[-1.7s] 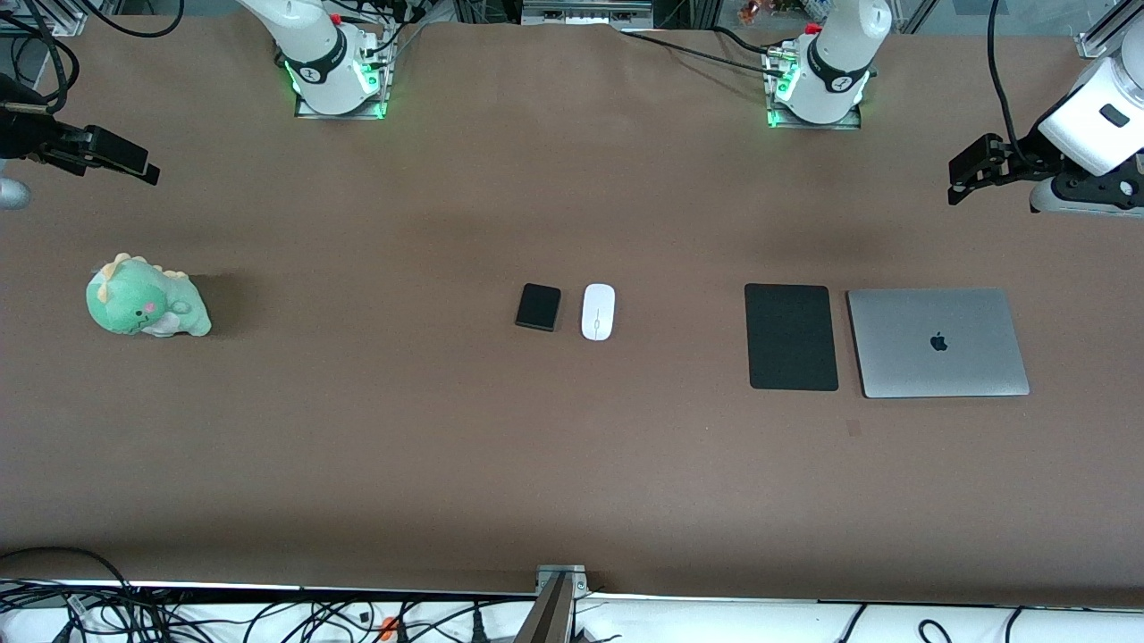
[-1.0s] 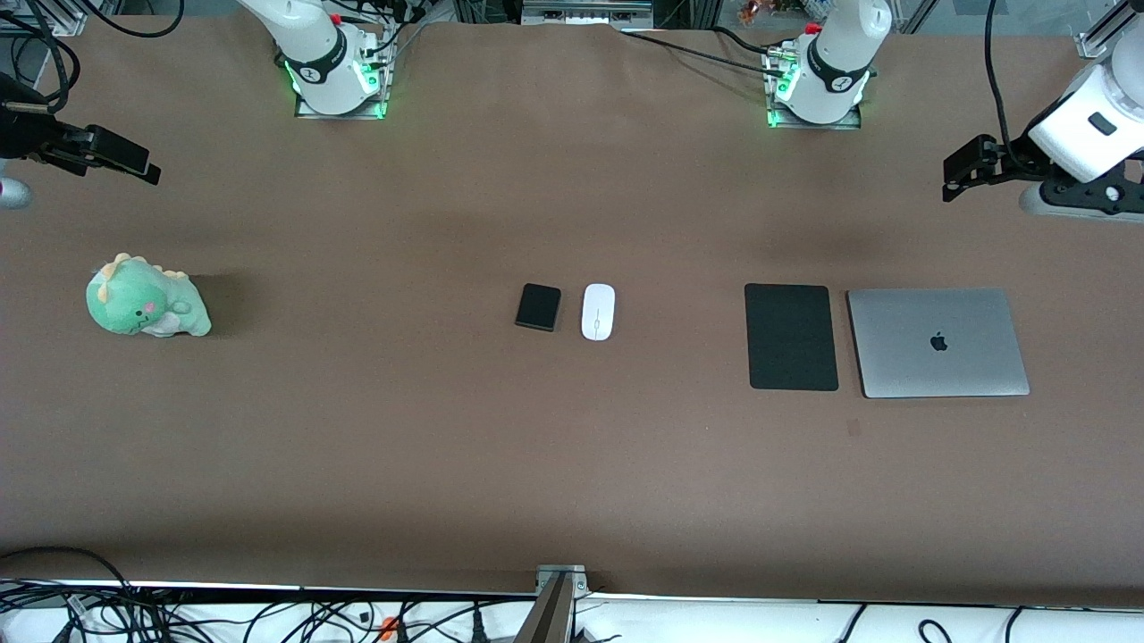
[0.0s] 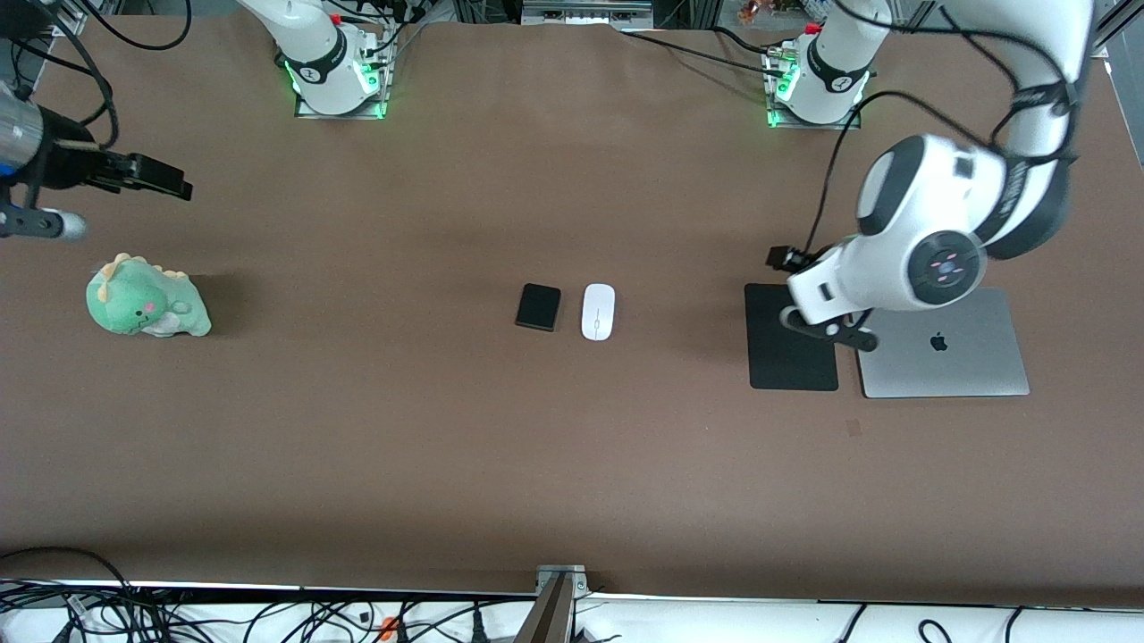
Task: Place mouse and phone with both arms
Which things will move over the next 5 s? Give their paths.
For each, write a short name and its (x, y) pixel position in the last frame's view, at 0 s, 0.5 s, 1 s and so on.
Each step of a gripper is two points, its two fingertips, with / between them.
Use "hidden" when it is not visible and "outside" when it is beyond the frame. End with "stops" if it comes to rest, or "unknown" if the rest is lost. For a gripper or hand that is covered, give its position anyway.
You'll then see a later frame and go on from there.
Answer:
white computer mouse: (597, 311) (597, 311) hidden hidden hidden hidden hidden hidden (792, 336) stops
robot's left gripper: (776, 264)/(829, 281) (679, 307)/(727, 322) (594, 312)/(640, 320) (575, 309)/(620, 316) (575, 309)/(619, 316) (582, 313)/(615, 318) (602, 316)/(632, 319) (724, 337)/(757, 336) (772, 343)/(802, 344) (781, 339)/(811, 342) (769, 335)/(815, 339)
robot's right gripper: (123, 188)/(188, 194) (172, 234)/(234, 239) (208, 267)/(267, 270) (251, 285)/(307, 292) (296, 293)/(350, 307) (342, 302)/(392, 323) (379, 299)/(425, 327) (407, 297)/(453, 322) (480, 301)/(527, 317) (507, 304)/(555, 311) (510, 315)/(555, 316)

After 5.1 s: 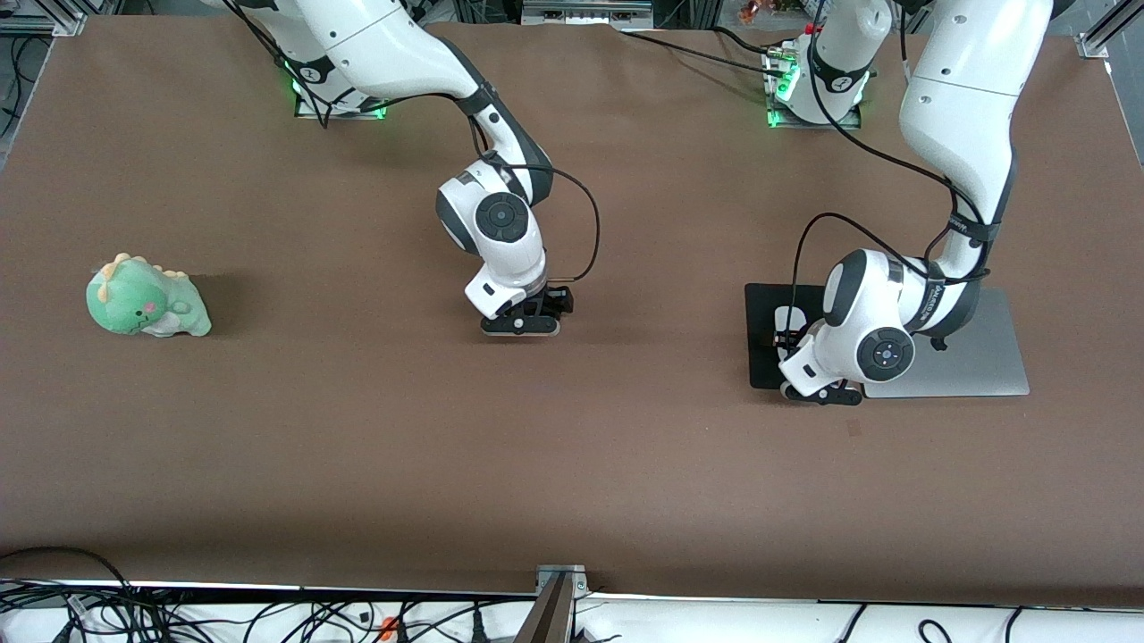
small black phone: (538, 307) (538, 307) (538, 307) (538, 307) hidden hidden (304, 342) (271, 336) (257, 334) stops
robot's left gripper: (770, 337)/(816, 341) (812, 345)/(868, 349) (920, 321)/(994, 322) (972, 250)/(1050, 245) (973, 226)/(1047, 229) stops
robot's right gripper: (509, 315)/(555, 316) (509, 313)/(553, 318) (512, 310)/(555, 319) (517, 312)/(553, 320) (478, 322)/(518, 324) (366, 351)/(408, 345) (283, 363)/(323, 359) (249, 350)/(287, 346) (229, 343)/(266, 343) (231, 338)/(274, 339) (228, 339)/(272, 333)

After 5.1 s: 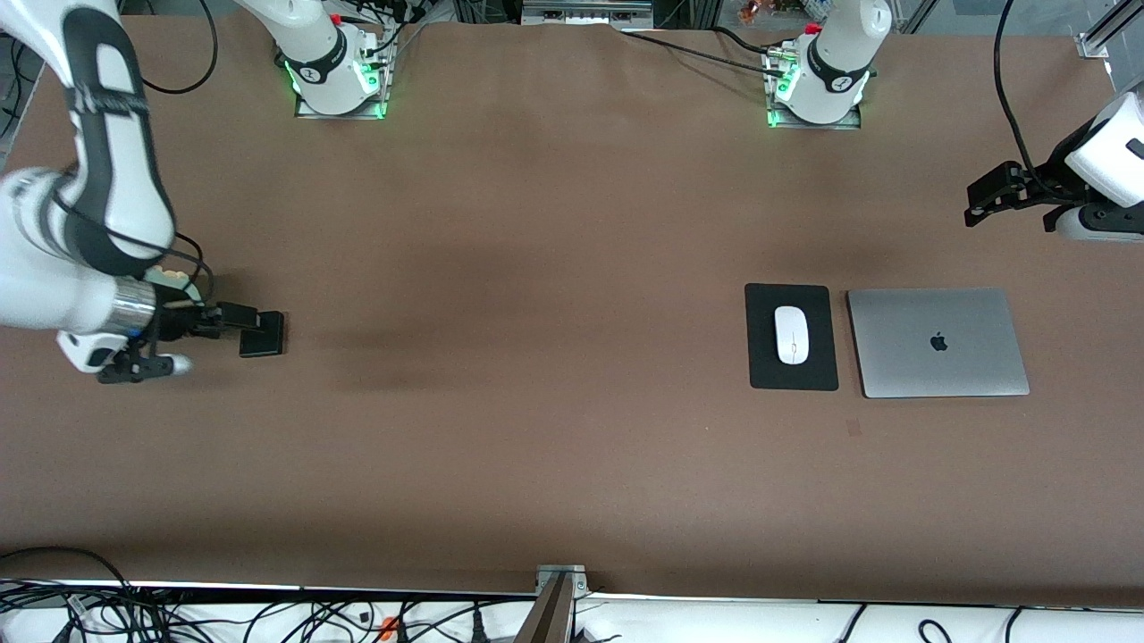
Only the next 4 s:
robot's right gripper: (217, 331)/(262, 325) (108, 242)/(168, 234) (48, 203)/(123, 197) (55, 196)/(130, 192) (52, 198)/(126, 195) (53, 198)/(126, 194) (44, 196)/(117, 195) stops

